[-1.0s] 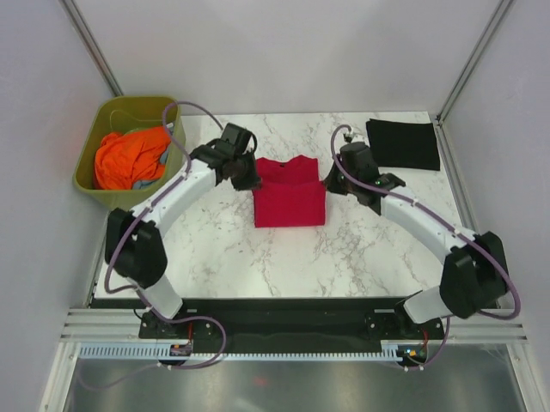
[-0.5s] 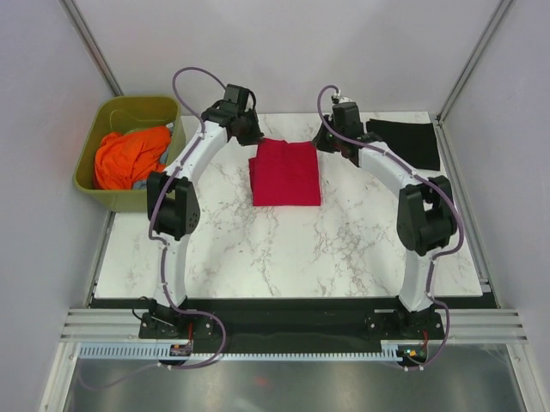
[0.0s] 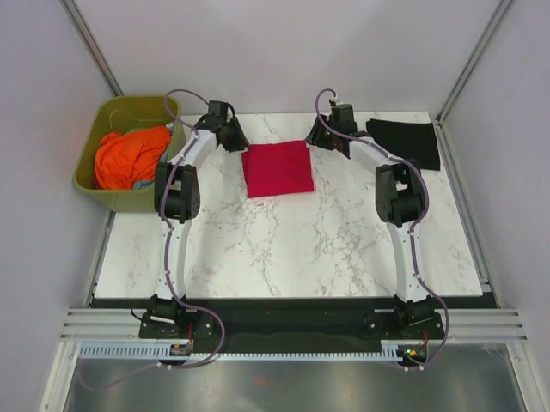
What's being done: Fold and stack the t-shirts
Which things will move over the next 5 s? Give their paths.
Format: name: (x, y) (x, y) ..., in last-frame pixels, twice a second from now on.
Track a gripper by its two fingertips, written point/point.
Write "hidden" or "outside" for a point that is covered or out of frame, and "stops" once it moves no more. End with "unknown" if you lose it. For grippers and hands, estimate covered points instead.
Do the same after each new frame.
red t-shirt: (278, 169) (278, 169) (278, 169) (278, 170) (281, 186) (281, 186) (282, 186) (282, 186) (285, 186) stops
robot's left gripper: (245, 148)/(250, 145) (245, 157)/(256, 153) (247, 169)/(259, 165) (251, 171)/(255, 170) (246, 185)/(260, 182) (247, 182)/(261, 178) (253, 179)/(265, 176) (245, 172)/(262, 169) (264, 172)/(265, 172) (259, 175)/(263, 173) (252, 167)/(263, 162)
robot's right gripper: (307, 141)/(316, 143) (302, 159)/(316, 161) (302, 162)/(312, 163) (304, 169)/(311, 170) (311, 193)/(321, 194) (306, 183)/(319, 185) (303, 177)/(316, 179) (303, 177)/(316, 179) (303, 176)/(316, 178) (312, 174)/(319, 175) (313, 174)/(319, 175)

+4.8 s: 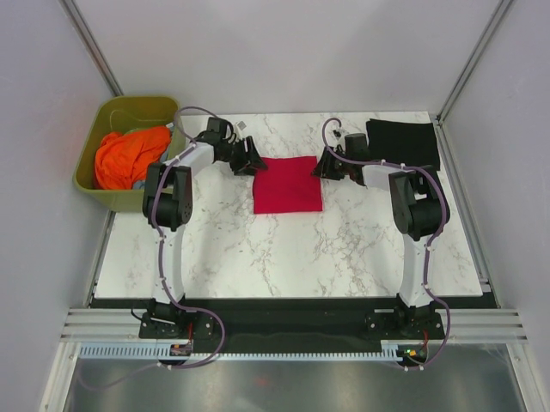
red t-shirt: (288, 185) (288, 185) (309, 174) (331, 162) (359, 149) (382, 139) (393, 137) (398, 138) stops
robot's left gripper: (256, 173)/(266, 168) (256, 166)/(266, 162) (247, 184)/(258, 180) (251, 205)/(262, 202) (254, 205)/(265, 203) (255, 206)/(266, 204) (256, 208)/(267, 206) (254, 194)/(266, 193) (234, 166)/(256, 170) (230, 176)/(252, 181) (230, 176)/(251, 181)
robot's right gripper: (313, 174)/(319, 175) (315, 176)/(317, 176) (329, 172)/(329, 172) (353, 137)/(353, 137) (381, 121)/(381, 121) (402, 112)/(402, 112) (424, 136)/(436, 138) (403, 121)/(429, 130) (345, 168)/(370, 173) (352, 173)/(376, 179) (352, 173)/(376, 179)

